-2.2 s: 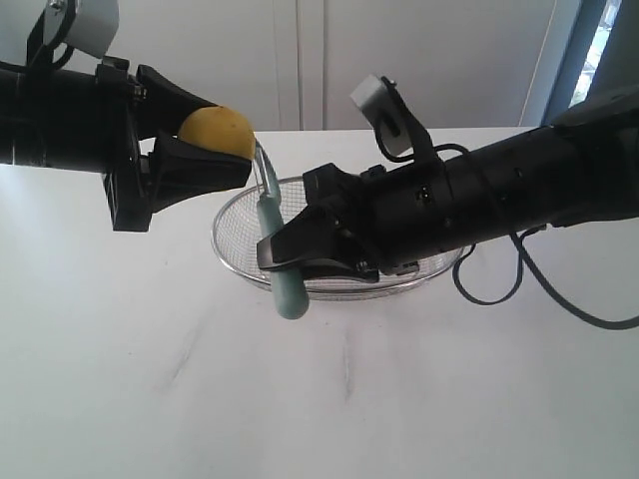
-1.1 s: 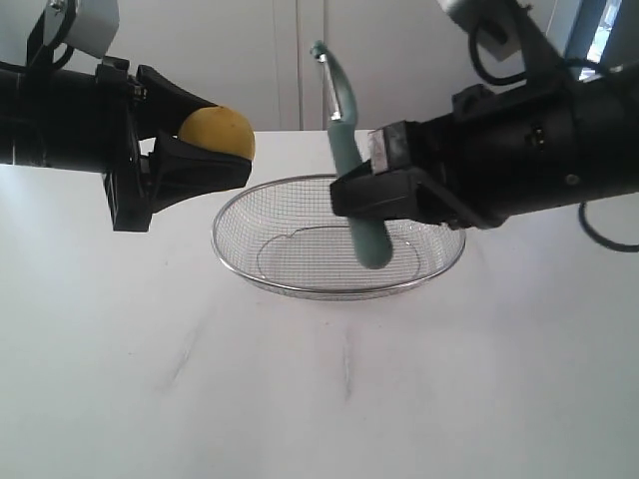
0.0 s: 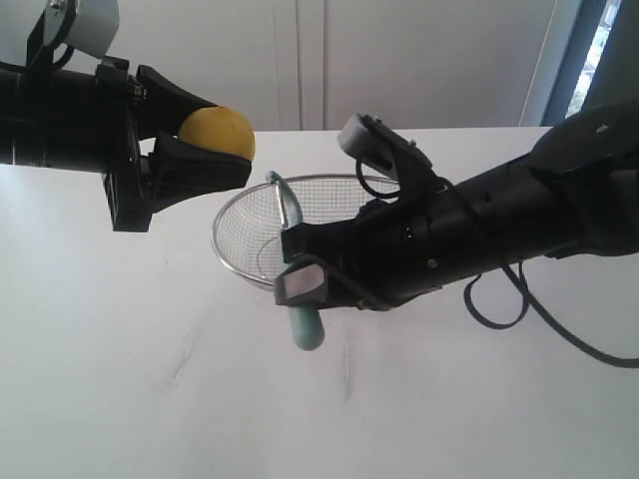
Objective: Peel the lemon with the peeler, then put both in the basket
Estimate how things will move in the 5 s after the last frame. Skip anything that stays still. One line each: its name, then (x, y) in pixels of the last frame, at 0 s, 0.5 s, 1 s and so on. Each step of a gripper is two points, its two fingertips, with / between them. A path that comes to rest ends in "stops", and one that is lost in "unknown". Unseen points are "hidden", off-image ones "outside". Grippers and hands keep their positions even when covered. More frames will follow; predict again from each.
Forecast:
teal peeler: (297, 261) (282, 223) (276, 182) (305, 143) (343, 168) (381, 193) (347, 225) (262, 237) (264, 218) (275, 186) (296, 129)
robot's right gripper: (277, 293)/(301, 297) (251, 256)/(275, 261) (250, 218)/(276, 224) (307, 183)/(335, 183) (392, 190)/(421, 186) (410, 213)/(439, 210) (301, 270)/(324, 274) (243, 261)/(266, 266) (245, 254)/(268, 259) (245, 233)/(269, 238) (264, 171)/(291, 175)

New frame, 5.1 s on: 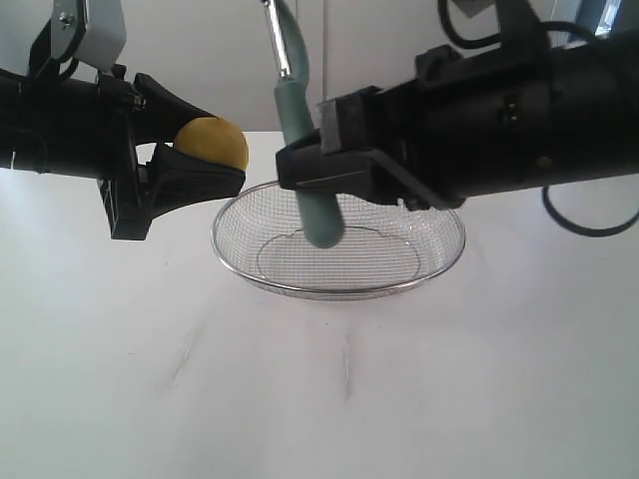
yellow lemon: (211, 152) (155, 174) (105, 194) (80, 202) (81, 197) (79, 195) (79, 193) (81, 190) (83, 188) (85, 185) (92, 183)
teal peeler: (301, 118) (384, 146) (432, 166) (413, 160) (373, 134) (362, 199) (364, 233) (361, 240) (358, 243) stops
robot's left gripper: (221, 134)/(242, 183) (206, 143)/(230, 185) (75, 191)/(115, 225) (76, 184)/(115, 220) (76, 181)/(115, 217) (74, 180)/(113, 217) (74, 178)/(113, 214) (75, 178)/(114, 214) (78, 176)/(118, 211) (79, 171)/(119, 205) (86, 170)/(128, 202)
robot's right gripper: (286, 168)/(313, 171) (389, 256)/(414, 239) (452, 192)/(478, 171) (402, 186)/(424, 168) (371, 149)/(389, 134) (366, 237)/(382, 224) (370, 261)/(384, 247) (365, 265)/(389, 245) (364, 198)/(398, 175) (463, 143)/(464, 142) (482, 169)/(482, 169)

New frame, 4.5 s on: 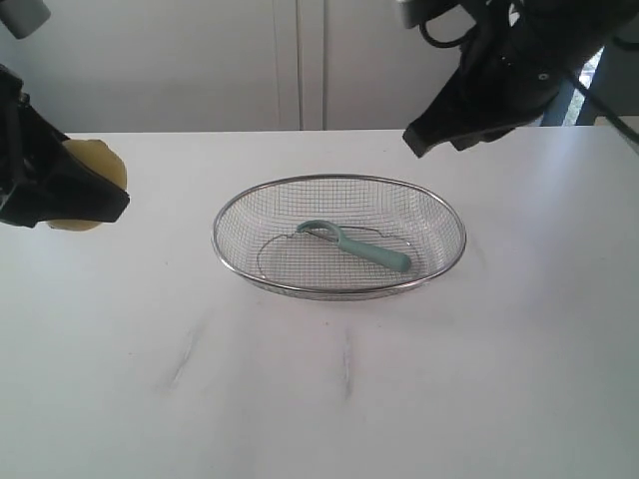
yellow lemon: (85, 186) (91, 183) (111, 195) (173, 184) (239, 171) (296, 166) (294, 212) (295, 252) (316, 254) (336, 257) (342, 257)
robot's left gripper: (79, 171)/(119, 206) (84, 168)/(126, 201) (103, 180)/(149, 204) (116, 196)/(160, 216) (151, 161)/(193, 176) (289, 163)/(330, 183) (286, 225)/(324, 245) (283, 235)/(328, 259) (274, 208)/(285, 212) (241, 222)/(243, 223) (240, 222)/(243, 223)
robot's right gripper: (457, 141)/(460, 139) (482, 170)/(482, 169) (481, 168)/(482, 168) (478, 163)/(479, 163) (467, 169)/(467, 169) (481, 138)/(481, 137) (492, 118)/(492, 118) (486, 127)/(486, 127) (486, 127)/(486, 127) (486, 127)/(486, 127) (578, 50)/(579, 49)

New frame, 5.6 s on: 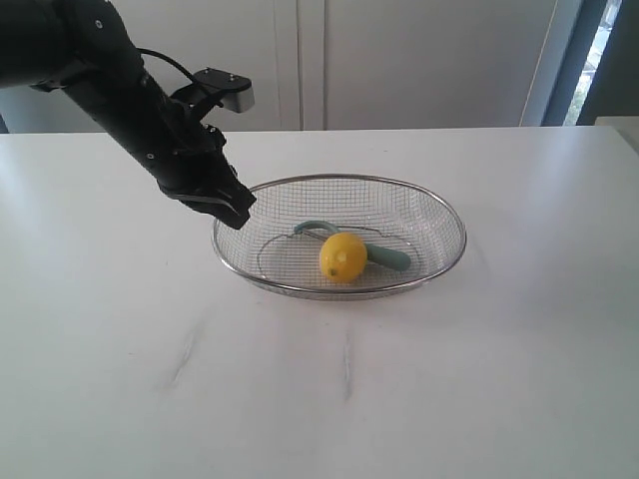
robot's left gripper: (240, 222)/(243, 223) (240, 222)/(243, 223) (240, 222)/(243, 223) (243, 213)/(245, 214) (245, 203)/(247, 205) (245, 200)/(248, 201) (246, 199)/(248, 201) (246, 199)/(248, 200) (246, 198)/(248, 199) (212, 153)/(216, 154) (81, 203)/(85, 204)

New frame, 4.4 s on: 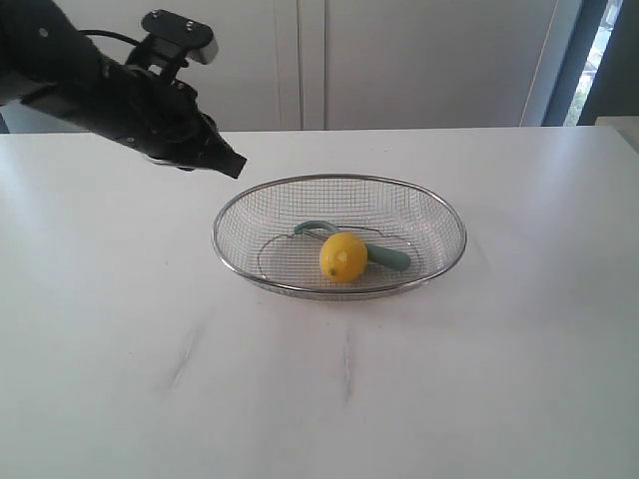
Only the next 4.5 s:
robot's left gripper: (227, 160)/(230, 161) (129, 179)/(133, 181) outside outside outside outside outside outside outside outside

